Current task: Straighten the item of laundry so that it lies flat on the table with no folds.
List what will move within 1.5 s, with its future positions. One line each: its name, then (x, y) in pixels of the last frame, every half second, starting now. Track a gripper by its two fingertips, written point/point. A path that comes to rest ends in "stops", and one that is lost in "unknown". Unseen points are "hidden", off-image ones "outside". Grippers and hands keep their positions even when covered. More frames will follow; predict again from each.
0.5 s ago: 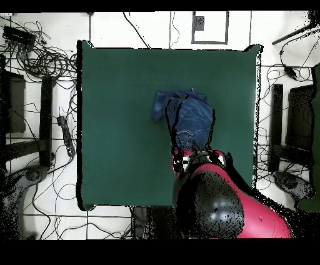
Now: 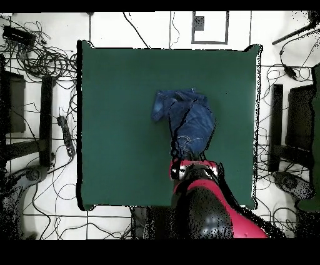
blue denim jeans: (185, 120) (180, 122) (170, 127) (167, 130)
gripper: (193, 154)/(193, 154) (168, 161)/(168, 161) (144, 173)/(144, 173) (141, 182)/(143, 181)

